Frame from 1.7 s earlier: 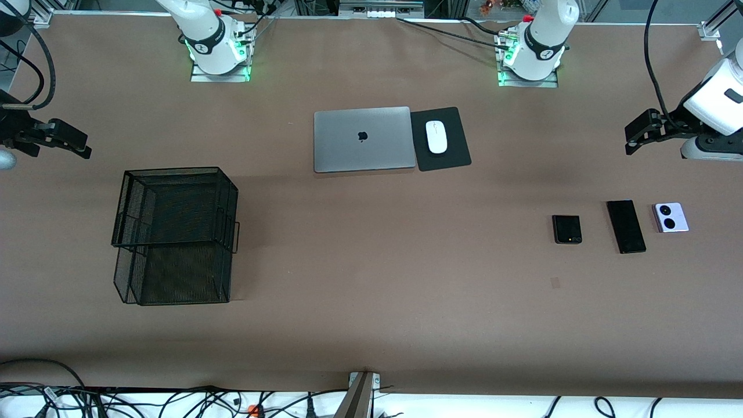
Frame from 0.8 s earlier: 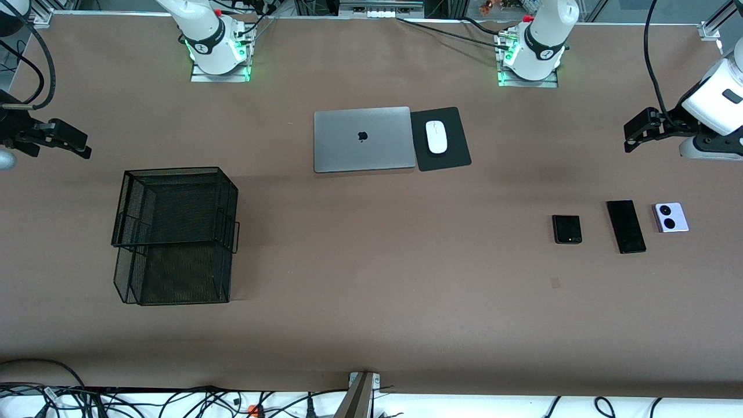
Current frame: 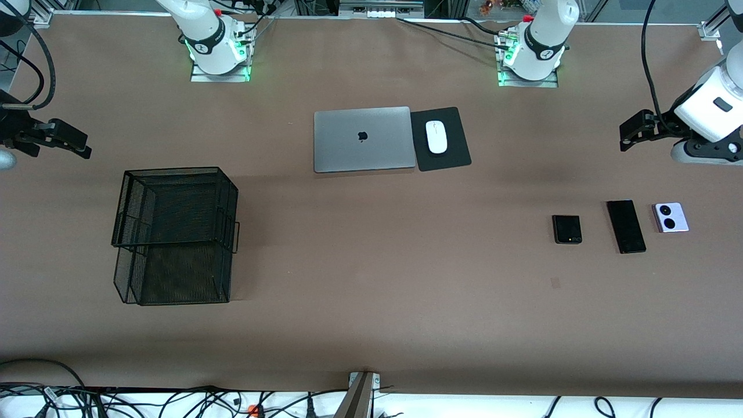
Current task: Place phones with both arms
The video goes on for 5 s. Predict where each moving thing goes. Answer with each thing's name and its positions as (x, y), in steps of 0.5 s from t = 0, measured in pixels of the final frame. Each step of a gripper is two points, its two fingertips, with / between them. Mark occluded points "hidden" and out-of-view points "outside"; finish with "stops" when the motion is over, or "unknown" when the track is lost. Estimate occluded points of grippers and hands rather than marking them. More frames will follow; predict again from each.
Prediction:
small black folded phone: (567, 229) (567, 229) (567, 229) (567, 229) (567, 229) (567, 229) (567, 229) (567, 229) (569, 231) (565, 232) (526, 228)
robot's left gripper: (623, 147)/(673, 150) (616, 154)/(663, 157) (613, 155)/(660, 158) (591, 202)/(630, 205) (568, 222)/(601, 224) (554, 226)/(585, 229) (555, 226)/(585, 228) (551, 226)/(581, 228) (554, 227)/(578, 229) (558, 226)/(584, 229) (511, 220)/(539, 227)

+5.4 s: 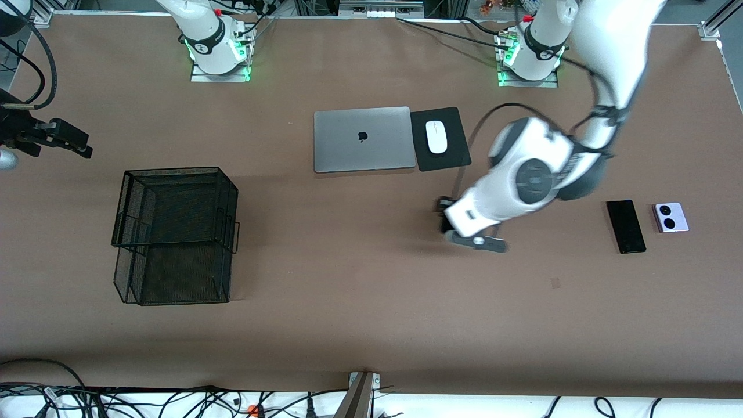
small black folded phone: (453, 219) (383, 214) (371, 215) stops
robot's left gripper: (438, 212)/(465, 218) (367, 210)/(391, 214) (357, 208)/(381, 211) (378, 216)/(410, 216) (474, 221)/(511, 215) (566, 230)/(606, 226) (619, 231)/(658, 227) (616, 231)/(650, 229) (612, 229)/(644, 228) (611, 229)/(641, 228) (612, 229)/(637, 228)
robot's right gripper: (41, 152)/(88, 154) (41, 152)/(88, 154) (41, 152)/(88, 154) (47, 156)/(93, 158) (122, 192)/(163, 194) (243, 200)/(282, 202) (338, 194)/(374, 198) (363, 205)/(395, 209) (360, 220)/(390, 224) stops

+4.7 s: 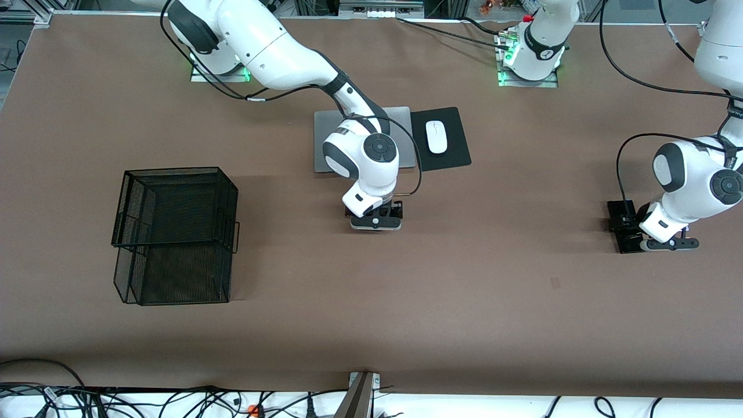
small black folded phone: (370, 216) (370, 216) (370, 216) (370, 216) (363, 219) (278, 216) (170, 211) (141, 210) stops
long black smartphone: (626, 226) (626, 226) (624, 225) (630, 229) (626, 231) (577, 228) (516, 225) (461, 221) (409, 217) (378, 215) (378, 215)
robot's left gripper: (610, 229)/(640, 228) (612, 229)/(636, 228) (611, 227)/(635, 227) (616, 230)/(643, 232) (608, 232)/(638, 234) (592, 235)/(622, 240) (509, 228)/(538, 233) (423, 225)/(449, 226) (372, 218)/(396, 215) (366, 215)/(390, 212) (376, 224)/(406, 218)
robot's right gripper: (359, 222)/(388, 223) (355, 226)/(385, 228) (352, 226)/(382, 228) (355, 226)/(380, 227) (353, 228)/(378, 230) (301, 218)/(332, 219) (179, 219)/(212, 215) (121, 217)/(151, 213) (128, 222)/(156, 218) (119, 228)/(154, 222) (104, 219)/(142, 214)

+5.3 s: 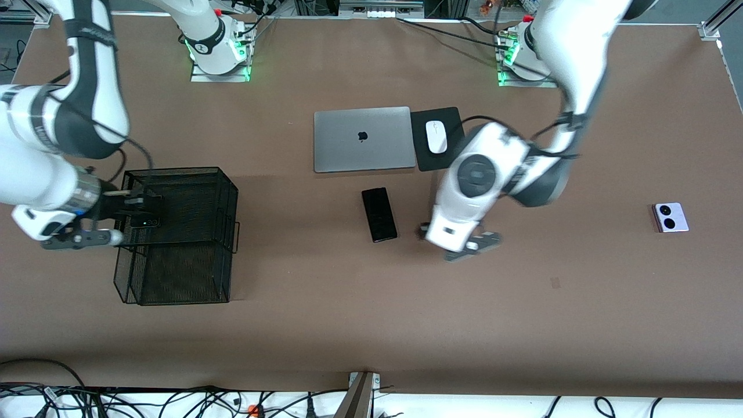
long black smartphone: (378, 215) (378, 215) (378, 215) (378, 215) (378, 215) (378, 215) (378, 215) (378, 215) (344, 214) (289, 212) (180, 204)
lavender folded phone: (671, 217) (671, 217) (671, 217) (671, 217) (671, 217) (671, 217) (671, 217) (674, 220) (672, 226) (659, 233) (564, 240)
robot's left gripper: (429, 235)/(461, 223) (526, 242)/(564, 235) (597, 230)/(635, 226) (634, 225)/(668, 224) (656, 218)/(689, 221) (656, 219)/(687, 222) (656, 218)/(686, 221) (658, 221)/(684, 223) (663, 227)/(691, 231) (644, 232)/(674, 239) (548, 238)/(576, 248)
robot's right gripper: (124, 216)/(161, 213) (224, 218)/(262, 212) (329, 232)/(362, 222) (362, 217)/(392, 208) (359, 213)/(389, 207) (364, 210)/(392, 205) (365, 211)/(389, 207) (365, 212)/(389, 208) (349, 203)/(377, 200) (272, 203)/(303, 204) (177, 196)/(207, 196)

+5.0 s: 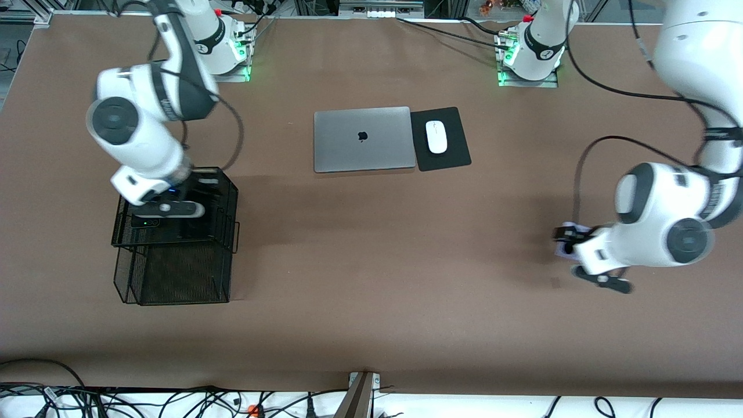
lavender folded phone: (574, 240) (468, 240) hidden hidden hidden (373, 221) hidden hidden hidden hidden hidden
robot's left gripper: (559, 238)/(587, 248) (452, 240)/(480, 247) (373, 223)/(399, 226) (359, 223)/(388, 227) (416, 223)/(451, 224) (524, 211)/(567, 214) (620, 164)/(669, 168) (630, 151)/(679, 155) (623, 147)/(672, 153) stops
robot's right gripper: (184, 197)/(214, 198) (172, 194)/(200, 194) (172, 198)/(203, 199) (154, 192)/(192, 194) (161, 190)/(201, 192) (247, 208)/(283, 208) (340, 213)/(373, 213) (362, 214)/(393, 212) (357, 228)/(388, 226) stops

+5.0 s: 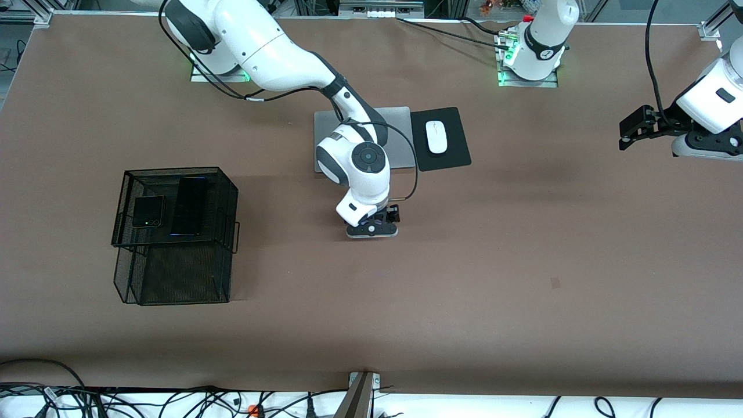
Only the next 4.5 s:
lavender folded phone: hidden hidden hidden hidden (353, 210) (239, 235) (178, 262) (141, 287) (162, 287) (168, 287)
robot's right gripper: (356, 227)/(386, 226) (355, 224)/(385, 224) (355, 222)/(384, 223) (354, 222)/(380, 223) (333, 210)/(363, 213) (223, 233)/(259, 232) (108, 254)/(146, 252) (127, 286)/(160, 286) (148, 286)/(178, 286) (150, 283)/(183, 285)

